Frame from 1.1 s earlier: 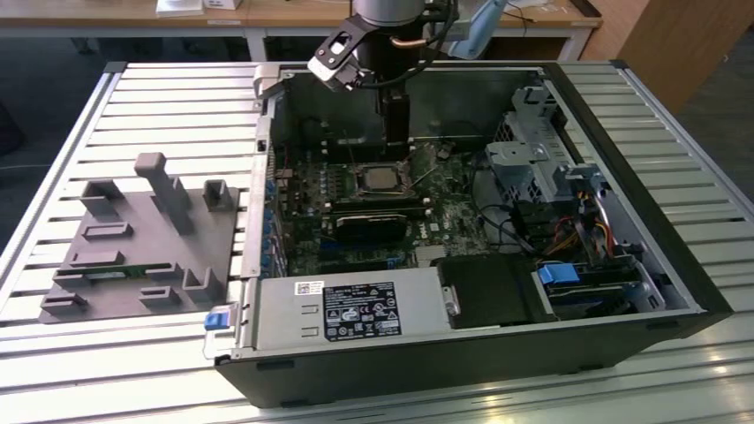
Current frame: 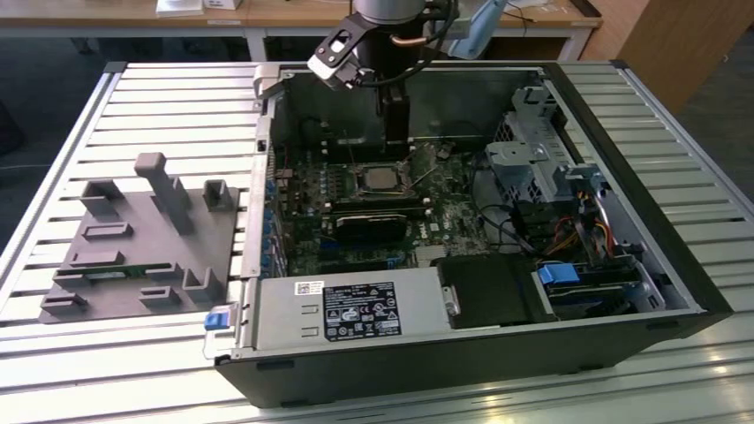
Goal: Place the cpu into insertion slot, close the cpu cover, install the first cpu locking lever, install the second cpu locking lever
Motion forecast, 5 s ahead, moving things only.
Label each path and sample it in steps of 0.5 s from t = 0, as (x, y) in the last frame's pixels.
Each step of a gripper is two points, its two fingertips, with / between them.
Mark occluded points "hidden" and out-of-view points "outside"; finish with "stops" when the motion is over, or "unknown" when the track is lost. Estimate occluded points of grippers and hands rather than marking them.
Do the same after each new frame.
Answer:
gripper: (391, 162)/(383, 125) (391, 161)/(384, 127) (390, 158)/(384, 131) (389, 154)/(385, 137) (388, 150)/(386, 141) (387, 145)/(387, 145) stops

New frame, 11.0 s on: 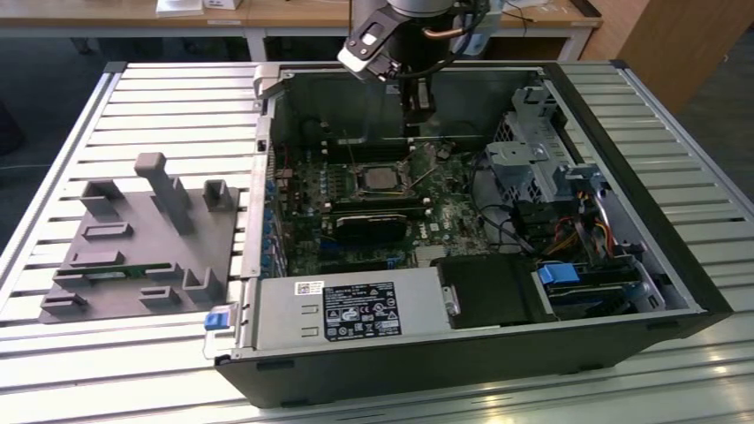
gripper: (409, 145)/(408, 141) (411, 143)/(411, 143) (415, 143)/(415, 142) (419, 143)/(418, 143) (422, 144)/(422, 144) stops

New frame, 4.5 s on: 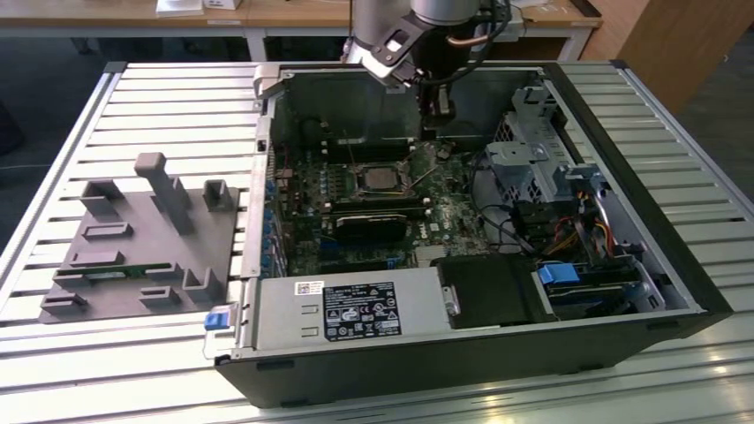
gripper: (425, 146)/(425, 146) (426, 148)/(426, 147) (429, 149)/(428, 149) (432, 149)/(431, 149) (433, 150)/(433, 150) (434, 151)/(434, 150) (435, 152)/(435, 151) (436, 153)/(436, 152) stops

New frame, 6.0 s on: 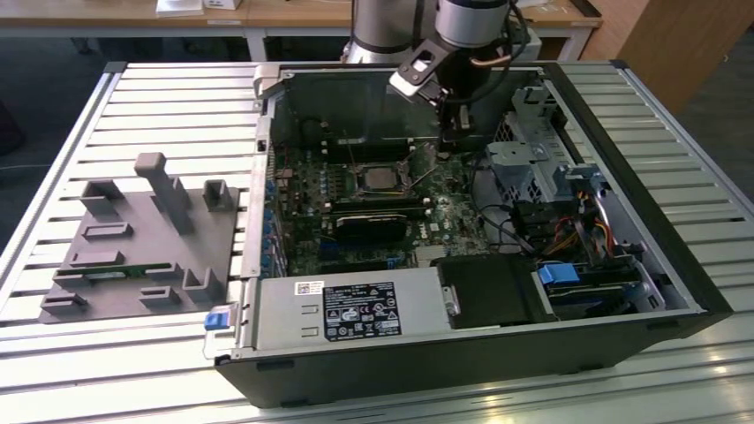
metal CPU cover: (419, 165) (419, 165) (419, 165) (419, 165) (417, 164) (414, 163) (411, 163) (407, 163) (399, 167) (388, 174) (382, 178)
gripper: (443, 157)/(443, 157) (443, 158)/(443, 158) (443, 159)/(443, 159) (443, 161)/(443, 161) (441, 162)/(441, 162) (434, 162)/(434, 162) (427, 162)/(427, 162) (421, 163)/(421, 163) (414, 163)/(414, 163) (410, 164)/(410, 163) (406, 165)/(405, 165)

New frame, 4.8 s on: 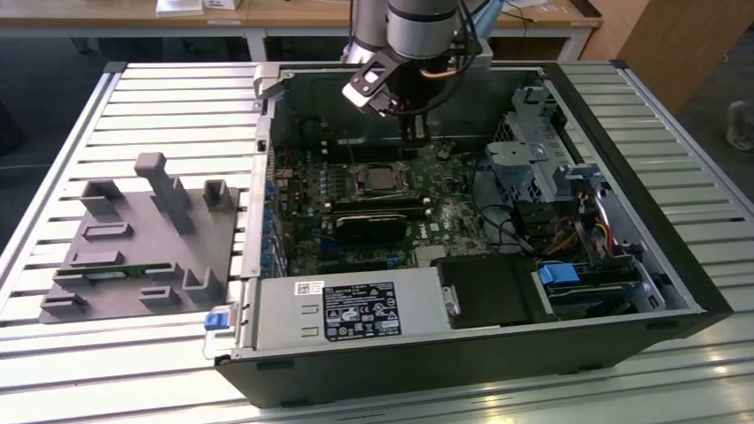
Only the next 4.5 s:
gripper: (408, 164)/(408, 164) (403, 165)/(403, 165) (403, 166)/(402, 166) (400, 167)/(400, 166) (399, 167)/(398, 167) (392, 169)/(392, 169) (391, 169)/(390, 169) (386, 170)/(386, 170) stops

